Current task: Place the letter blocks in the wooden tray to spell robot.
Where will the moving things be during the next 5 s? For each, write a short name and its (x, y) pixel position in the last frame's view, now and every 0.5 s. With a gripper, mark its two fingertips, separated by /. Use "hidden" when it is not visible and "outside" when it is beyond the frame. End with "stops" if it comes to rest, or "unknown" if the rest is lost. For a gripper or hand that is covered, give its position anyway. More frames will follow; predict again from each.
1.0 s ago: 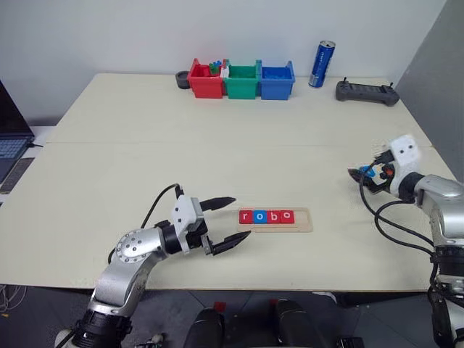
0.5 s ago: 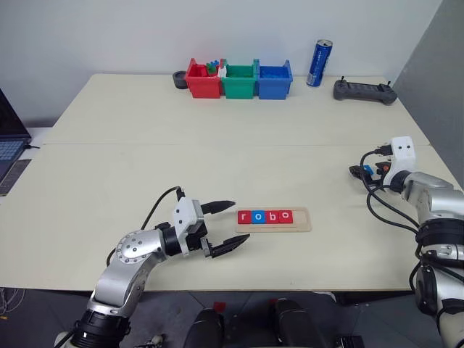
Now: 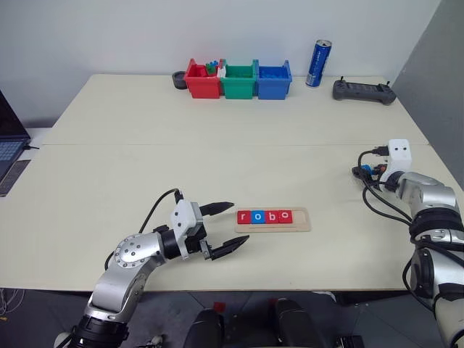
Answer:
blue letter t block: (366, 170) (356, 189) (345, 213) (336, 222) (339, 224) (339, 224) (338, 223) (333, 221) (311, 211) (304, 212) (304, 215)
left gripper: (234, 204)/(249, 236) (230, 204)/(245, 235) (224, 203)/(240, 234) (220, 206)/(236, 236) (223, 201)/(240, 232) (227, 202)/(243, 233) (228, 203)/(244, 234) (229, 203)/(245, 235) (230, 202)/(246, 233) stops
right gripper: (353, 170)/(376, 167) (349, 189)/(364, 187) (338, 214)/(352, 211) (329, 223)/(344, 220) (321, 192)/(347, 177) (324, 206)/(336, 184) (331, 221)/(335, 204) (331, 229)/(330, 213) (308, 219)/(308, 204) (301, 221)/(302, 206) (303, 223)/(303, 205)

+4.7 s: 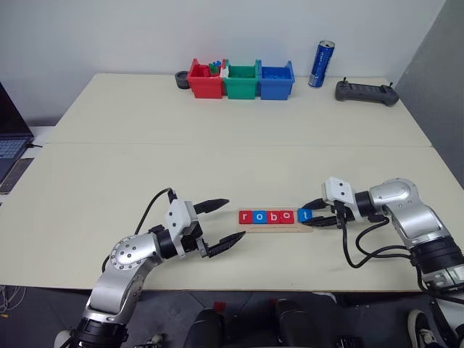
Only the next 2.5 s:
right gripper: (302, 223)/(301, 208) (305, 223)/(304, 202) (308, 223)/(307, 197) (309, 222)/(309, 199) (309, 219)/(309, 205) (309, 215)/(309, 211)

